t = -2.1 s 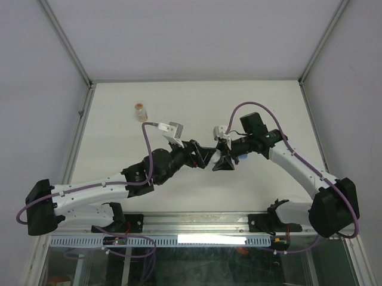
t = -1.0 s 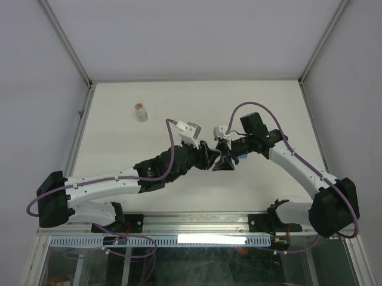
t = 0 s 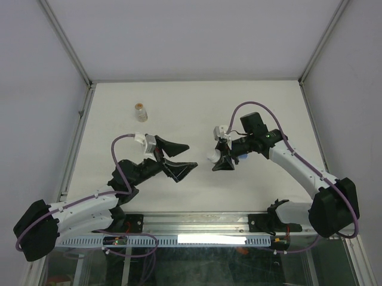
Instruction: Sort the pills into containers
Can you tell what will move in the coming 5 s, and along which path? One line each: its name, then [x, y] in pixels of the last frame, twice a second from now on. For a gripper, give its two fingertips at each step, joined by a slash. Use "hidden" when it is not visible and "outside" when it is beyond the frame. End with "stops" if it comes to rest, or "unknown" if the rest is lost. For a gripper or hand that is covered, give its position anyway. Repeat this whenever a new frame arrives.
robot's left gripper: [188, 146]/[197, 162] [200, 145]/[214, 151] [204, 148]/[217, 153] [211, 151]/[217, 155] [210, 151]/[213, 166] [196, 140]/[206, 161] [206, 147]/[217, 155] [211, 150]/[217, 155] [202, 143]/[213, 162] [204, 145]/[215, 157] [211, 149]/[217, 154]

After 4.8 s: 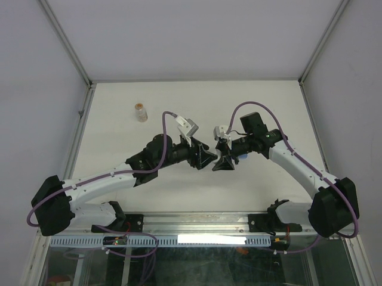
white pill bottle: [217, 157] [217, 157] [198, 158] [169, 151] [149, 147] hidden [149, 147] stops
robot's left gripper: [209, 147]/[217, 156] [212, 150]/[217, 155] [192, 151]/[198, 155] [149, 141]/[156, 140] [143, 139]/[164, 138] [179, 139]/[194, 150] [198, 142]/[208, 160] [209, 147]/[214, 167] [215, 145]/[218, 164] [217, 149]/[219, 161] [216, 152]/[218, 161]
robot's right gripper: [212, 168]/[210, 158] [212, 168]/[211, 158] [214, 167]/[213, 147] [214, 161]/[215, 141] [215, 159]/[216, 140] [228, 136]/[238, 124] [244, 129]/[255, 120] [245, 137]/[252, 130] [244, 139]/[248, 136] [241, 138]/[244, 137] [237, 141]/[237, 141]

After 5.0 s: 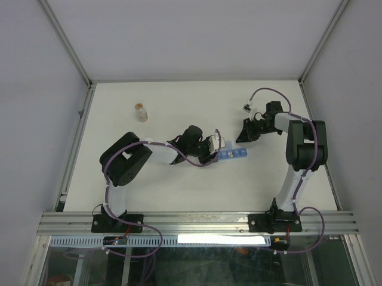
robot's left gripper: [216, 152]/[218, 161] [217, 152]/[218, 160] [217, 152]/[219, 160] [218, 152]/[219, 159] [218, 152]/[219, 160] [218, 152]/[219, 160] [218, 153]/[220, 160] [218, 153]/[219, 160] [218, 151]/[221, 161] [215, 132]/[224, 148] [183, 109]/[194, 127]
robot's right gripper: [237, 141]/[237, 141] [231, 144]/[231, 144] [230, 148]/[230, 148] [231, 150]/[231, 150] [233, 148]/[233, 148] [231, 152]/[231, 152] [230, 151]/[230, 151] [230, 155]/[230, 155] [234, 154]/[235, 151] [249, 140]/[261, 124] [263, 117]/[287, 100]

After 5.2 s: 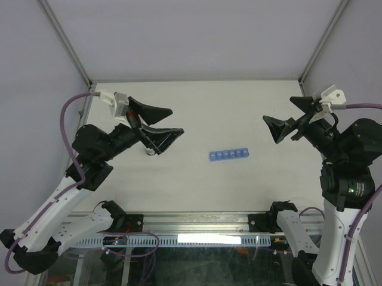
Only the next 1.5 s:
robot's left gripper: [172, 110]/[183, 128] [152, 117]/[165, 136] stops

